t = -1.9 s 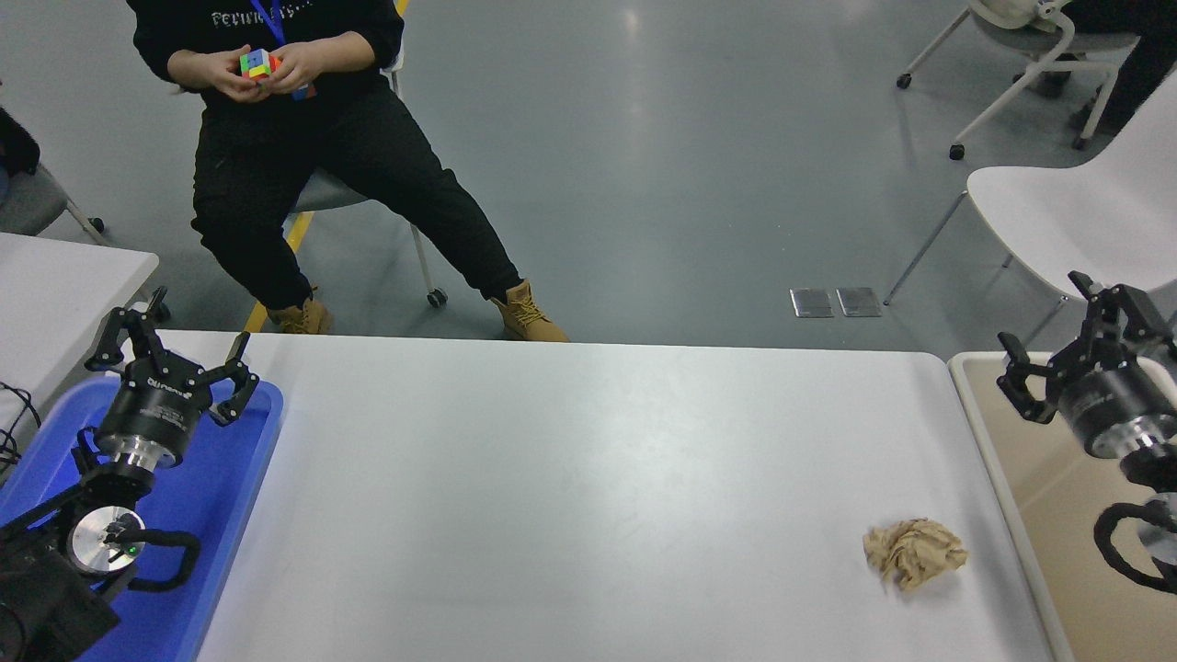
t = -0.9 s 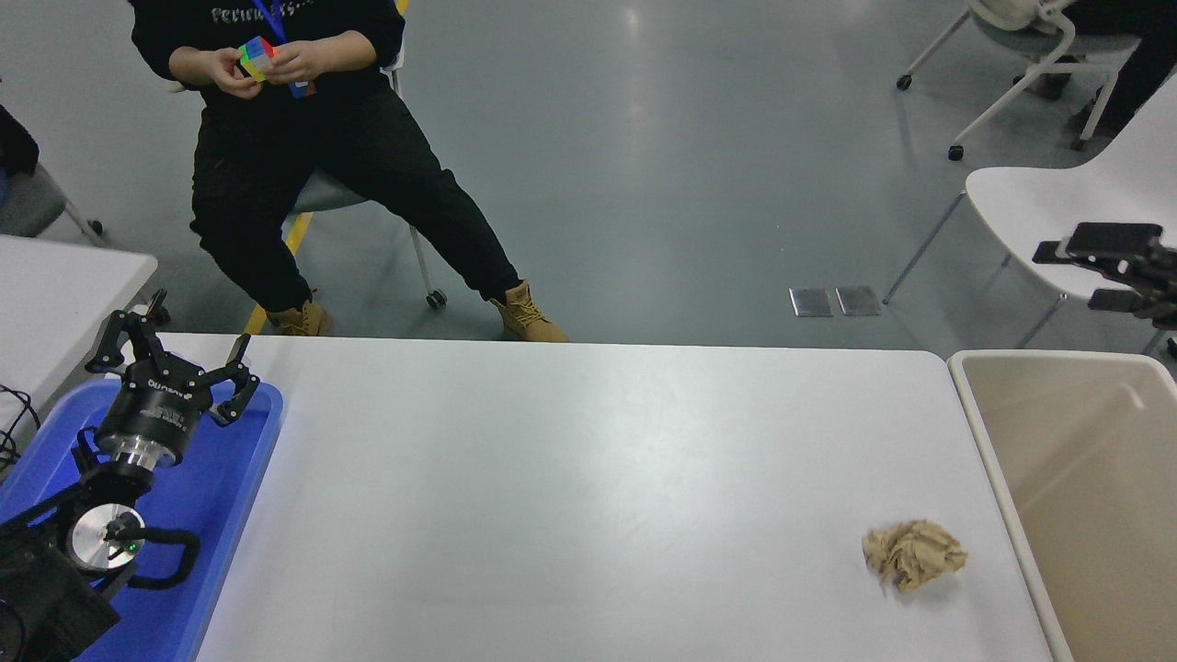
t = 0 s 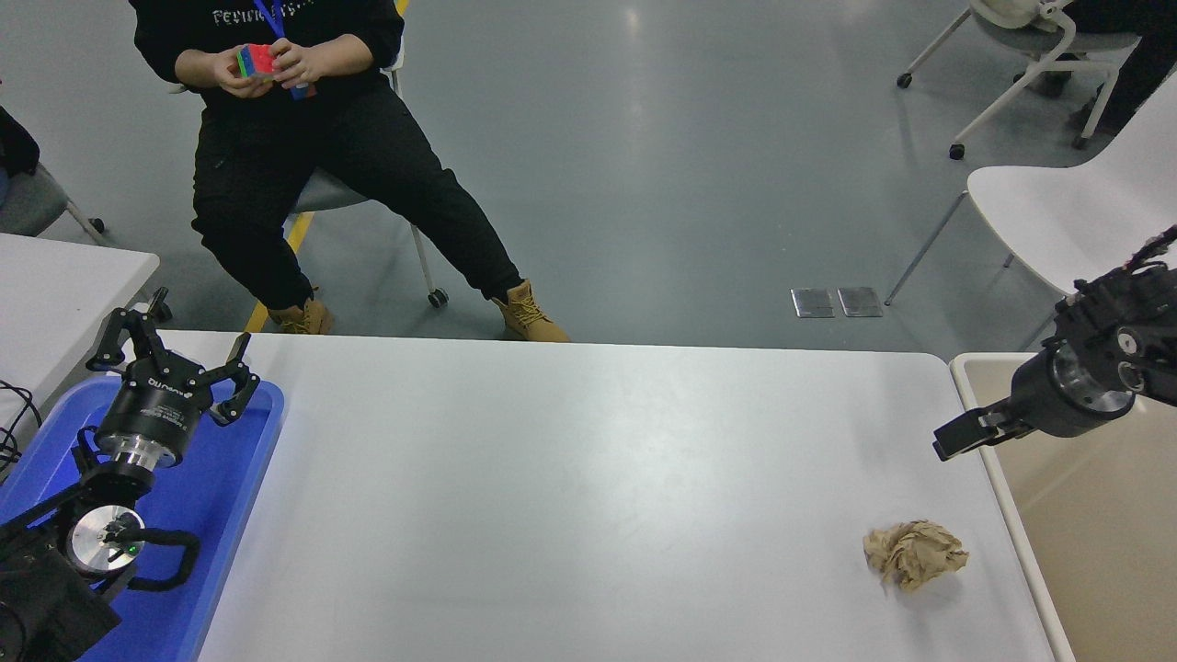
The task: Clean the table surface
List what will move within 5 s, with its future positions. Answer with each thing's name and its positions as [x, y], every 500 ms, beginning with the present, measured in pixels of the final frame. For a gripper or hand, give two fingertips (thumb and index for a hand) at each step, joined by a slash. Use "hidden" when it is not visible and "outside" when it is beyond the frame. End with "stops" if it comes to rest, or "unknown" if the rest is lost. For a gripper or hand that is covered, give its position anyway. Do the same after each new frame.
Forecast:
crumpled brown paper ball: [914, 553] [914, 553] [914, 553] [912, 552] [896, 530] [855, 455] [836, 333] [936, 202] [1074, 121] hidden hidden
multicolored puzzle cube: [258, 62] [259, 44] [282, 104] [327, 159] [371, 129] [423, 80] [460, 27] [460, 5] hidden hidden [537, 53]
grey wheeled office chair: [331, 165] [331, 165] [332, 165] [340, 161] [361, 140] [362, 124] [363, 105] [376, 99] [387, 100] [395, 104] [429, 119]
left hand: [241, 50]/[254, 81] [277, 79]/[276, 99] [272, 90]/[292, 131] [324, 145]/[320, 176] [369, 118]/[370, 148] [418, 74]/[430, 98] [458, 27]/[475, 44] [469, 9]/[484, 20] [476, 3]/[486, 14] [482, 10]/[493, 27] [519, 34]/[530, 57]
right hand: [274, 46]/[274, 64] [274, 33]/[259, 53] [290, 85]/[288, 118] [333, 141]/[344, 173] [375, 113]/[389, 141] [419, 64]/[438, 84] [447, 20]/[467, 33] outside outside outside [530, 33]/[554, 57]
robot's right gripper: [932, 461]/[999, 441] [911, 531]/[973, 508] [903, 562]/[963, 539] [889, 567]/[935, 550] [902, 551]/[902, 551] [836, 472]/[836, 472] [801, 352]/[801, 352] [924, 195]/[924, 195] [1118, 111]/[1118, 111] outside outside

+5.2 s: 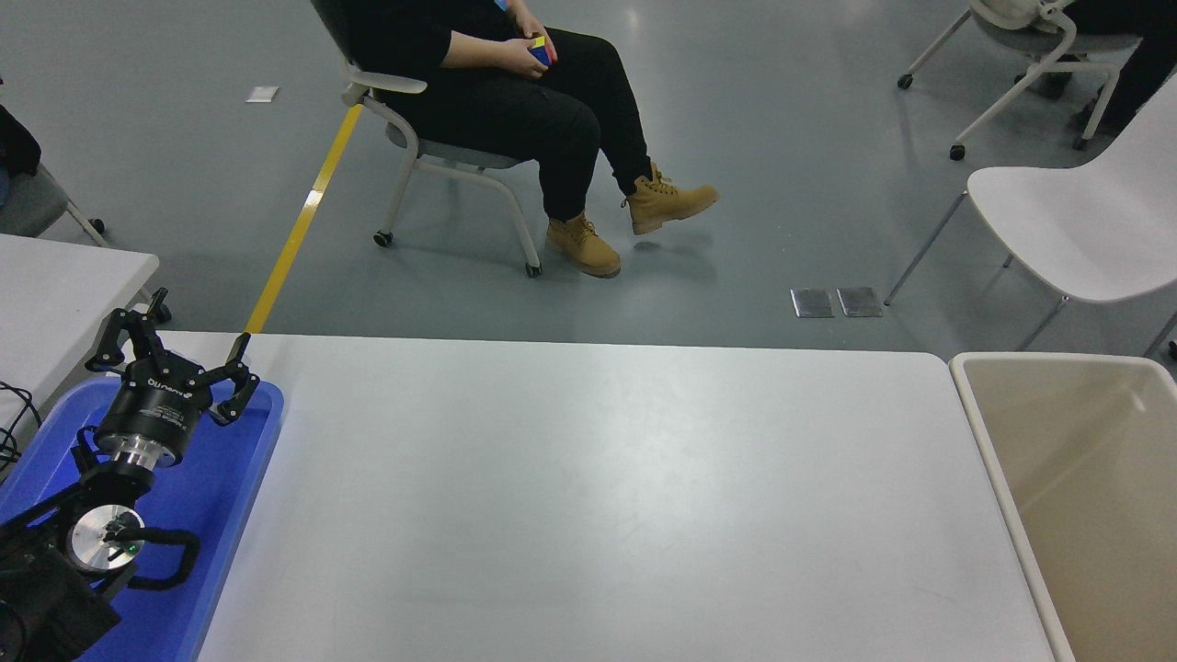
multicolored puzzle cube: [537, 53] [589, 105] [625, 170] [645, 249] [640, 308] [632, 304] [591, 226] [539, 130] [539, 76] [547, 52] [560, 51]
grey wheeled office chair: [441, 125] [482, 167] [538, 209] [581, 261] [597, 289] [600, 280] [608, 235] [619, 182] [630, 145] [627, 127] [629, 119]
left hand: [533, 42]/[544, 68] [581, 95]/[592, 124] [620, 159]/[624, 191] [635, 235]/[642, 272] [638, 290]/[641, 329] [631, 286]/[630, 326] [590, 209]/[582, 242] [540, 115]/[522, 139] [546, 63]/[524, 82] [554, 41]/[534, 55] [565, 39]/[546, 56]
right hand: [530, 33]/[554, 57] [581, 86]/[607, 109] [624, 150]/[647, 177] [650, 229]/[667, 263] [647, 287]/[660, 325] [641, 281]/[650, 319] [600, 207]/[596, 242] [548, 119]/[528, 148] [548, 67]/[528, 91] [558, 44]/[537, 65] [572, 43]/[550, 63]
robot's right gripper: outside [1175, 461]/[1175, 461] [1116, 513]/[1116, 513] [1123, 475]/[1152, 547] [1127, 463]/[1153, 535] [1172, 300]/[1150, 373] outside/[1167, 143] outside outside/[1069, 45] [1061, 134]/[979, 191] [1003, 220]/[931, 268]

